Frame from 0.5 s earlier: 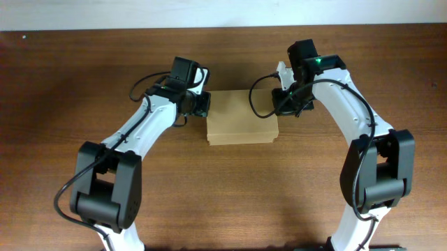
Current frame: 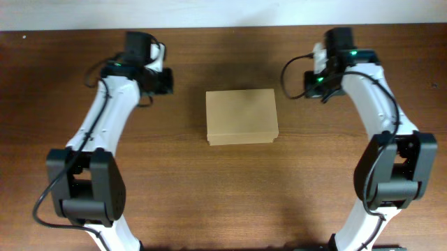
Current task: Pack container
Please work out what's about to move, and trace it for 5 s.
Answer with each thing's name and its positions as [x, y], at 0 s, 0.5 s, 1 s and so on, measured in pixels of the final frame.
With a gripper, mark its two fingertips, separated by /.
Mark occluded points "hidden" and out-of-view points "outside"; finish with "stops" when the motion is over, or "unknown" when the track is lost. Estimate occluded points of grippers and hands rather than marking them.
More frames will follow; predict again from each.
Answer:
robot's left gripper: [163, 84]/[165, 84] [127, 68]/[131, 68] [94, 46]/[133, 45] stops
robot's right gripper: [312, 91]/[312, 91] [340, 53]/[340, 53] [328, 47]/[365, 47] [328, 48]/[365, 48] [328, 54]/[365, 54] [338, 52]/[381, 52] [329, 132]/[370, 131] [321, 155]/[359, 153] [309, 171]/[343, 169] [311, 167]/[346, 164] [311, 167]/[346, 164]

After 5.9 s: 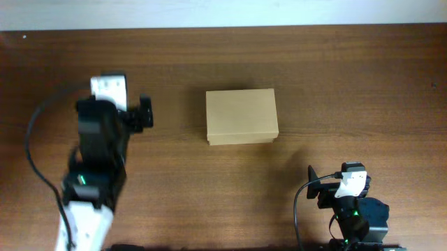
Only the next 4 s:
robot's left gripper: [97, 95]/[140, 92] [93, 149]/[134, 141] [99, 159]/[138, 152] [99, 159]/[138, 152] [106, 157]/[145, 152] stops

